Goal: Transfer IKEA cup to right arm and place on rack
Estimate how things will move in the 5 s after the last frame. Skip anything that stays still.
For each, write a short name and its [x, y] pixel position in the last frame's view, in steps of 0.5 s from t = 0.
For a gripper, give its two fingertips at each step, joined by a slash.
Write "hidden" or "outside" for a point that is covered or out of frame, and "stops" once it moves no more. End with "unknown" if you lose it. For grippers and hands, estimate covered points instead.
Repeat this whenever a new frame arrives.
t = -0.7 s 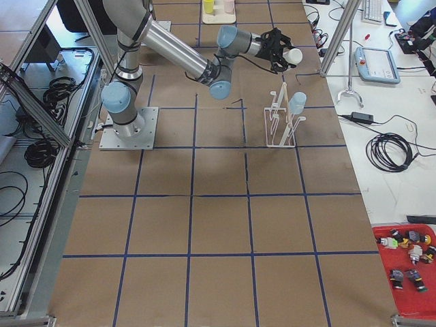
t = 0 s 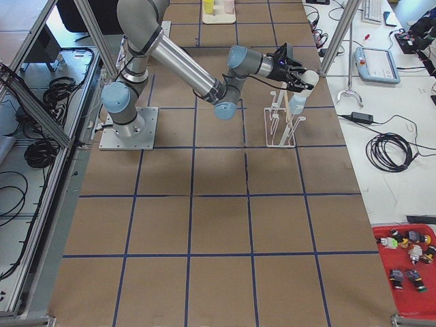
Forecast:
white cup: [308, 81] [309, 94] [309, 108] [307, 116] [303, 122] [302, 123] stops
robot's right gripper: [314, 77]/[316, 89] [318, 88]/[320, 100] [314, 100]/[317, 113] [312, 105]/[315, 117] [308, 102]/[312, 118] [309, 98]/[312, 114] [311, 84]/[315, 101] [304, 65]/[308, 82] [290, 55]/[294, 71] [273, 48]/[275, 64] [244, 40]/[244, 55]

